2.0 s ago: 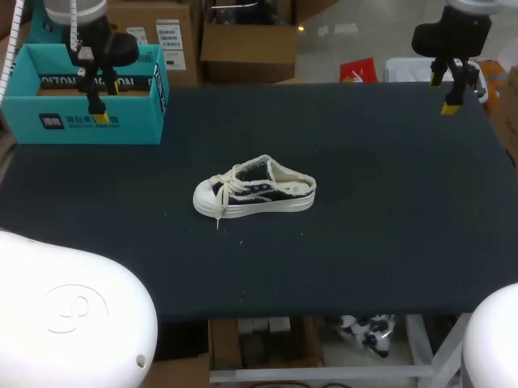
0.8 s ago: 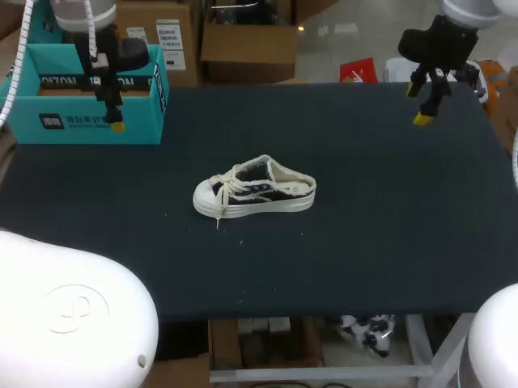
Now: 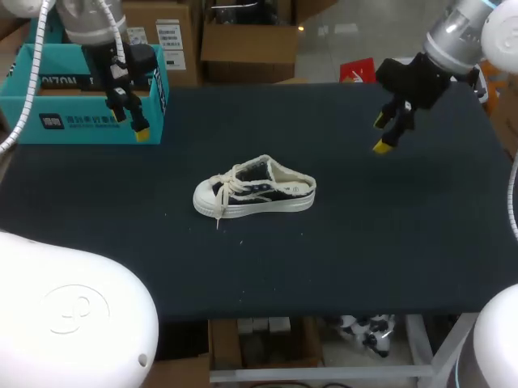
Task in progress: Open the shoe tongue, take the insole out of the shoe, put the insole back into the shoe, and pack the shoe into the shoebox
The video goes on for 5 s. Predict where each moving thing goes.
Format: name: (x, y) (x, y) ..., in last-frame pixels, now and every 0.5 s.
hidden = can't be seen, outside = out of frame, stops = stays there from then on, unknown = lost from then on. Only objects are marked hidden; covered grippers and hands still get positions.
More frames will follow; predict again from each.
robot's left gripper: (132, 124) (160, 130) (185, 144) (195, 147) (203, 152) (213, 155) (220, 157) (236, 158) (257, 160) stops
robot's right gripper: (381, 134) (362, 147) (331, 177) (319, 185) (315, 189) (308, 189) (303, 191) stops

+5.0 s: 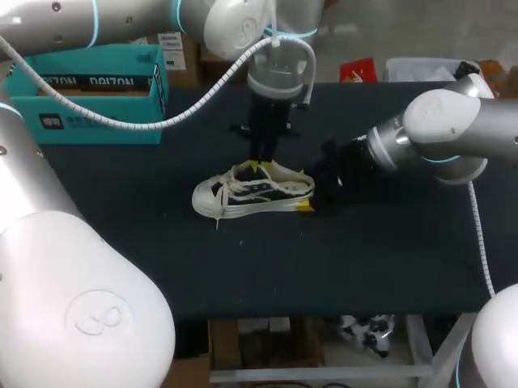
robot's left gripper: (257, 163) (223, 169) (208, 177) (221, 152) (234, 143) (254, 151) (260, 175) (258, 192) (258, 201) stops

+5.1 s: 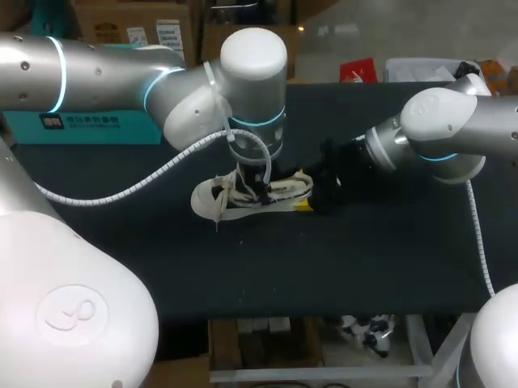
blue and white insole: (253, 193) (254, 191) (255, 189) (255, 186) (259, 182) (265, 175) (273, 159) (262, 145) (222, 141) (179, 166) (158, 175)
robot's left gripper: (258, 196) (260, 187) (261, 183) (261, 180) (267, 175) (270, 170) (278, 143) (270, 131) (222, 129) (175, 155) (155, 165)
robot's right gripper: (300, 192) (300, 191) (300, 190) (301, 190) (301, 191) (300, 191) (302, 189) (326, 171) (306, 141) (274, 148) (267, 160)

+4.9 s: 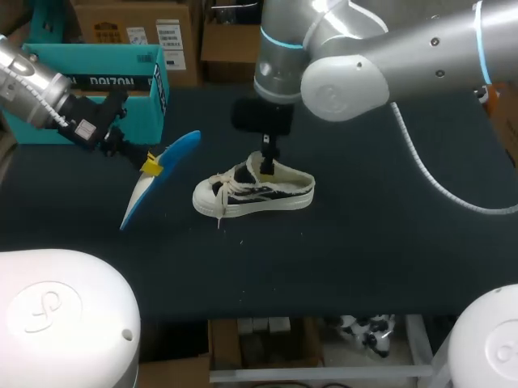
black and white canvas shoe: (253, 188) (253, 188) (255, 187) (259, 188) (265, 190) (270, 192) stops
blue and white insole: (158, 175) (159, 175) (172, 163) (189, 148) (210, 129) (227, 116) (232, 123) (237, 130) (242, 135) (251, 132) (260, 129)
robot's left gripper: (155, 164) (157, 164) (165, 157) (194, 129) (221, 106) (227, 104) (229, 107) (235, 109) (242, 122) (243, 115) (261, 115)
robot's right gripper: (268, 158) (264, 159) (265, 160) (276, 158) (274, 168) (285, 176) (296, 169) (310, 169) (327, 160) (329, 158) (337, 168)

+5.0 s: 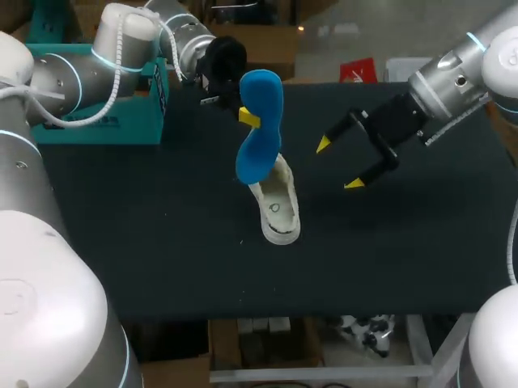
blue and white insole: (260, 129) (264, 135) (279, 158) (290, 185) (293, 198) (295, 199) (299, 204) (303, 209) (302, 210) (302, 209) (297, 207)
robot's left gripper: (261, 115) (266, 121) (280, 141) (292, 170) (294, 185) (295, 185) (282, 169) (248, 145) (235, 133) (240, 142) (240, 159)
robot's right gripper: (337, 168) (326, 169) (320, 181) (311, 190) (310, 197) (308, 195) (310, 198) (309, 203) (308, 207) (306, 203) (303, 201)

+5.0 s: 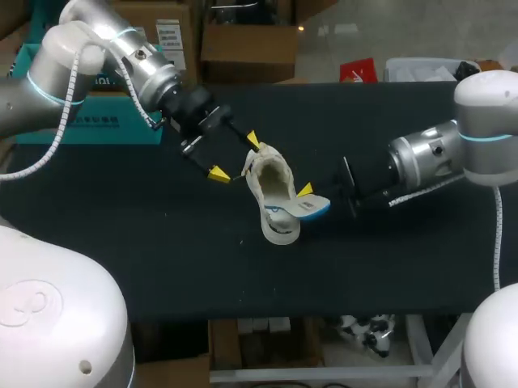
blue and white insole: (297, 207) (299, 208) (289, 210) (280, 212) (282, 207) (281, 211) (279, 209) (278, 204) (277, 201) (279, 204) (280, 207)
robot's left gripper: (240, 159) (245, 179) (250, 194) (257, 195) (265, 199) (266, 198) (267, 195) (268, 193) (266, 191) (271, 194) (271, 201)
robot's right gripper: (303, 201) (305, 201) (296, 206) (289, 207) (291, 209) (291, 210) (287, 209) stops

